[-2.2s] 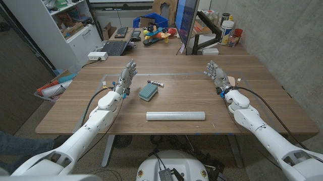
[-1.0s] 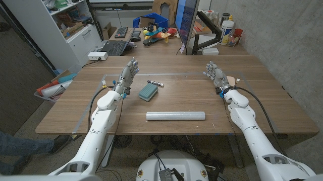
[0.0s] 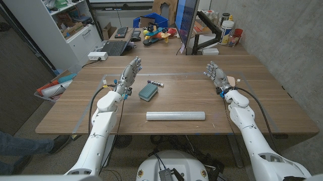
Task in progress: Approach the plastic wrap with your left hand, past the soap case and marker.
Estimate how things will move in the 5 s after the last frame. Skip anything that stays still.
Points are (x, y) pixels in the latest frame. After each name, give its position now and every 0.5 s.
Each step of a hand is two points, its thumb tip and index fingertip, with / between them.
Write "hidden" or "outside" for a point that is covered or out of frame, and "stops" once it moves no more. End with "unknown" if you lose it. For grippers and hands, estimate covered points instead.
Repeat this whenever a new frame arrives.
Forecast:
left robot hand: (138, 62)/(137, 57) (140, 62)/(140, 56) (142, 62)/(142, 57) (143, 62)/(144, 57) (144, 62)/(145, 57) (145, 62)/(146, 57) (147, 62)/(149, 57) (151, 63)/(152, 59) (153, 64)/(155, 60) (156, 65)/(157, 61) (158, 66)/(159, 62)
right robot hand: (212, 68)/(211, 61) (213, 68)/(212, 61) (214, 68)/(213, 61) (214, 68)/(213, 60) (213, 67)/(212, 60) (214, 67)/(213, 59) (214, 66)/(213, 59) (215, 66)/(213, 58) (215, 65)/(214, 58) (216, 64)/(215, 57) (218, 64)/(216, 56)

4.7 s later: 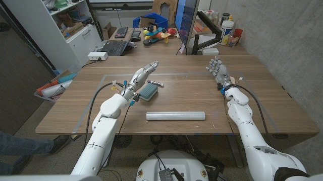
left robot hand: (157, 65)/(158, 62) (158, 67)/(159, 63) (160, 69)/(160, 65) (161, 71)/(162, 66) (163, 72)/(164, 68) (166, 74)/(166, 69) (167, 76)/(167, 70) (169, 78)/(169, 72) (171, 80)/(171, 74) (173, 82)/(172, 76) (175, 85)/(175, 77)

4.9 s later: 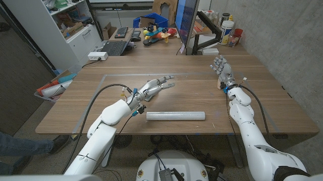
left robot hand: (175, 84)/(174, 77) (177, 87)/(176, 79) (179, 89)/(178, 80) (180, 91)/(179, 82) (181, 94)/(180, 84) (183, 97)/(183, 86) (186, 98)/(185, 88) (188, 100)/(187, 89) (189, 103)/(190, 92) (191, 105)/(192, 94) (191, 107)/(192, 96)

